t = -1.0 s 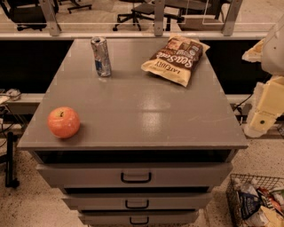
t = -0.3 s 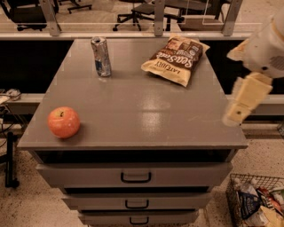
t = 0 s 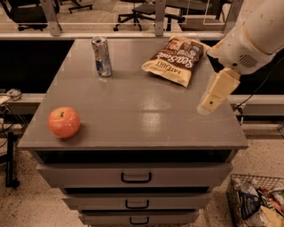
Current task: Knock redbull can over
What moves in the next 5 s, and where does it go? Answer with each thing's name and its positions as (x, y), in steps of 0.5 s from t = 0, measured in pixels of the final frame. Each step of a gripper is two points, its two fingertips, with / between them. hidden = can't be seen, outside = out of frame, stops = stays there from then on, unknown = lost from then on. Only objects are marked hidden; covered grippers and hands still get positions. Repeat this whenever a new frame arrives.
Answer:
silver and blue Red Bull can: (101, 57) (101, 57) (101, 57) (101, 57) (101, 57) (101, 57) (101, 57) (101, 56) (102, 55) (113, 42) (126, 38)
robot gripper: (202, 110)/(208, 52) (171, 100)/(182, 48) (169, 99)/(182, 48) (145, 91)/(162, 48) (120, 83)/(142, 48) (103, 79)/(129, 45) (91, 74)/(118, 43) (85, 67)/(103, 45) (88, 59)/(96, 48) (100, 47)/(107, 37) (114, 45)/(120, 36)

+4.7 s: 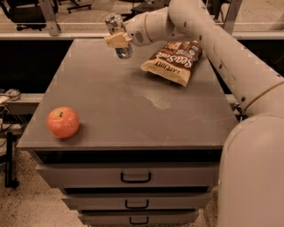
silver and blue Red Bull can: (119, 36) (129, 39) (136, 50) (131, 66) (124, 78) (117, 88) (109, 98) (108, 104) (109, 94) (109, 96) (107, 104)
robot gripper: (106, 41)/(113, 33) (118, 48)/(124, 37) (126, 61)/(131, 49) (123, 77)/(128, 64) (119, 88)/(123, 71) (115, 95)/(118, 74) (110, 103)/(112, 77) (112, 102)/(115, 75) (116, 100)/(122, 72) (140, 91)/(154, 56) (173, 80)/(193, 46)

